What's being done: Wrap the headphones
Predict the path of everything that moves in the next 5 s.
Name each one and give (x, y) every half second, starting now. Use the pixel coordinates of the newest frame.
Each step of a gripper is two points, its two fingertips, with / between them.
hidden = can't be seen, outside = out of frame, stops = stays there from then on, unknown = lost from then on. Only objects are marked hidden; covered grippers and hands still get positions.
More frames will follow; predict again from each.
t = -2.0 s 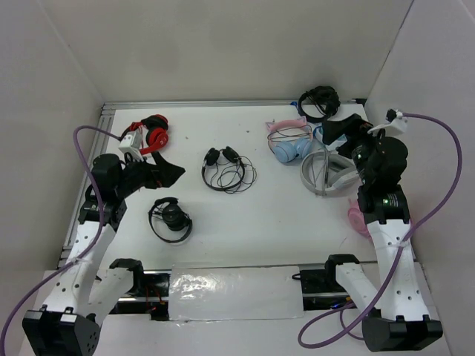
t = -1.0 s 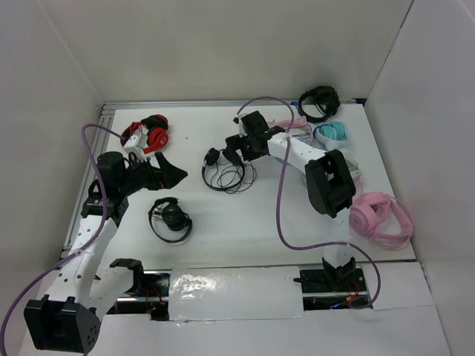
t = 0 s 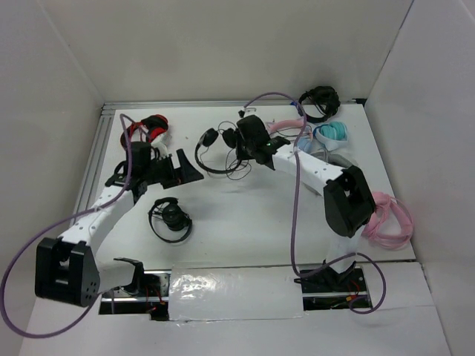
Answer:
black wired headphones: (221, 150) (221, 156) (218, 151) (213, 145) (210, 133) (212, 133) (202, 131) (201, 127) (203, 128) (209, 141) (215, 161)
robot's left gripper: (186, 180)/(203, 176) (199, 170)/(214, 162) (208, 163)/(212, 160) (202, 154)/(207, 152) (194, 142)/(200, 142) (194, 143)/(200, 145) (181, 138)/(188, 138) (185, 134)/(192, 133) (187, 135)/(193, 135) (191, 149)/(197, 149) (195, 170)/(200, 172)
robot's right gripper: (237, 153)/(240, 152) (237, 161)/(240, 162) (233, 162)/(236, 163) (221, 158)/(245, 158) (244, 166)/(264, 158) (232, 158)/(234, 155) (283, 140)/(285, 140) (224, 181)/(238, 161) (208, 164)/(208, 164) (275, 112)/(275, 112) (361, 86)/(361, 86)

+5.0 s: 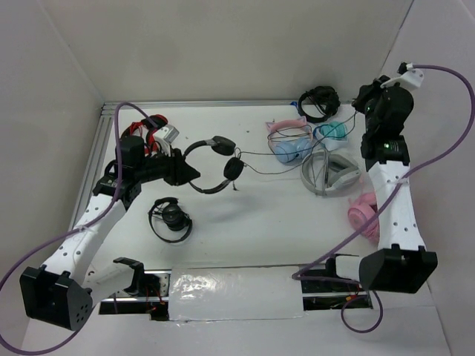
black wired headphones: (216, 163) (211, 165) (217, 155) (218, 155) (218, 156) (215, 153) (214, 133) (212, 91) (213, 81) (214, 78) (211, 72)
robot's left gripper: (195, 170)/(200, 173) (189, 173)/(195, 177) (196, 161)/(200, 164) (197, 162)/(201, 164) (196, 161)/(200, 164) (193, 160)/(198, 161) (193, 137)/(198, 138) (190, 99)/(195, 102) (191, 90)/(196, 93) (192, 90)/(197, 92) (190, 82)/(195, 84)
robot's right gripper: (363, 87)/(363, 87) (368, 101)/(368, 101) (277, 143)/(299, 134) (251, 168)/(263, 146) (257, 139)/(257, 139) (300, 125)/(302, 125) (257, 162)/(278, 153) (235, 165)/(252, 153) (245, 172)/(262, 157) (264, 158)/(281, 142) (266, 150)/(272, 144)

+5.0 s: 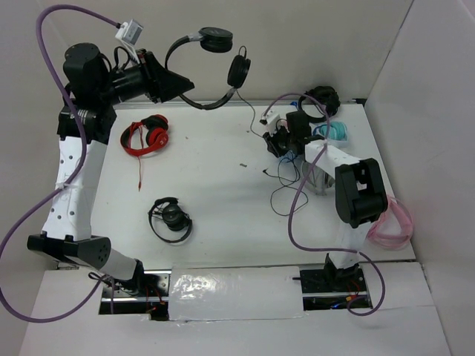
black wired headphones: (211, 71) (197, 69) (211, 119) (242, 168) (248, 203) (249, 180) (248, 154) (231, 120) (207, 80) (188, 81) (180, 90)
robot's left gripper: (190, 80)/(194, 83) (178, 72)/(183, 71) (193, 120)/(198, 119) (225, 164)/(229, 168) (230, 196)/(229, 204) (229, 188)/(228, 197) (230, 150)/(230, 159) (215, 114)/(217, 123) (190, 79)/(197, 81) (170, 96)/(177, 95) (164, 102)/(170, 101)
robot's right gripper: (268, 150)/(271, 146) (266, 173)/(266, 173) (256, 162)/(256, 162) (272, 126)/(272, 126) (277, 115)/(277, 115) (242, 153)/(242, 153) (229, 177)/(229, 171) (221, 184)/(220, 183) (232, 195)/(232, 195) (275, 165)/(275, 165) (297, 158)/(297, 158)

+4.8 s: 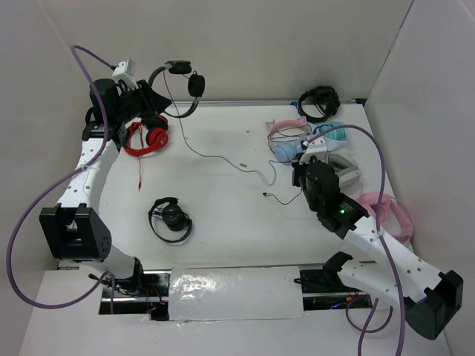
black wired headphones: (180, 91) (180, 89) (170, 83) (160, 95) (206, 116) (250, 162) (270, 218) (260, 228) (250, 147) (192, 70) (193, 84)
robot's left gripper: (164, 101)/(170, 100) (165, 102)/(170, 102) (153, 95)/(160, 94) (144, 107)/(151, 105) (189, 122)/(196, 123) (237, 162)/(241, 166) (257, 215)/(256, 221) (241, 218)/(240, 228) (230, 151)/(233, 160) (170, 67)/(176, 66) (170, 88)/(176, 86)
robot's right gripper: (296, 161)/(296, 161) (310, 150)/(310, 150) (325, 145)/(325, 145) (341, 116)/(341, 116) (327, 19)/(327, 19) (269, 2)/(269, 2) outside (313, 38)/(313, 38) (290, 107)/(290, 107) (269, 151)/(269, 151) (273, 131)/(273, 131)

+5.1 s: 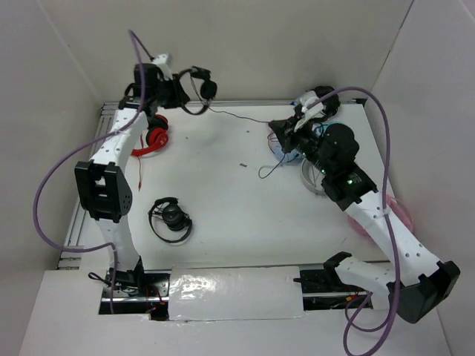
black wired headphones: (197, 92) (251, 156) (260, 181) (261, 166) (254, 121) (256, 120) (254, 111) (252, 101) (250, 99) (249, 97) (225, 71)
robot's left gripper: (183, 99)/(190, 98) (238, 160)/(243, 163) (245, 184)/(246, 191) (241, 179)/(242, 187) (237, 119)/(239, 125) (238, 119)/(239, 125) (234, 109)/(235, 116) (229, 102)/(231, 108) (228, 100)/(230, 107) (227, 99)/(229, 106) (203, 77)/(207, 82)
robot's right gripper: (271, 121)/(271, 121) (258, 72)/(258, 72) (279, 76)/(279, 76) (282, 110)/(282, 110) (253, 132)/(253, 131) (242, 136)/(246, 129) (244, 145)/(259, 133) (263, 162)/(282, 157) (247, 184)/(267, 176) (233, 154)/(242, 151) (249, 187)/(249, 187)

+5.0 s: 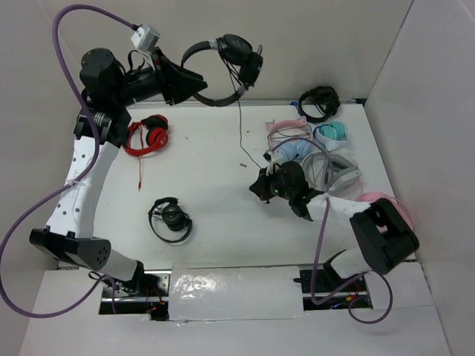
black wired headphones: (224, 70) (195, 72) (228, 122) (258, 170) (262, 175) (255, 147) (254, 132) (256, 151) (262, 175) (268, 192) (267, 196)
robot's left gripper: (203, 77)/(207, 82) (179, 79)/(186, 80) (204, 108)/(210, 110) (240, 170)/(243, 174) (244, 178)/(244, 186) (233, 147)/(234, 153) (235, 133)/(239, 135) (238, 156)/(242, 158) (248, 178)/(251, 180) (254, 200)/(258, 201) (253, 204)/(256, 205)
robot's right gripper: (249, 187)/(249, 187) (273, 169)/(273, 169) (283, 127)/(283, 127) (268, 84)/(268, 84) (275, 109)/(275, 109) (262, 164)/(262, 164) (257, 169)/(257, 169) (263, 171)/(263, 171) (266, 184)/(266, 184) (278, 206)/(278, 206) (275, 209)/(275, 209)

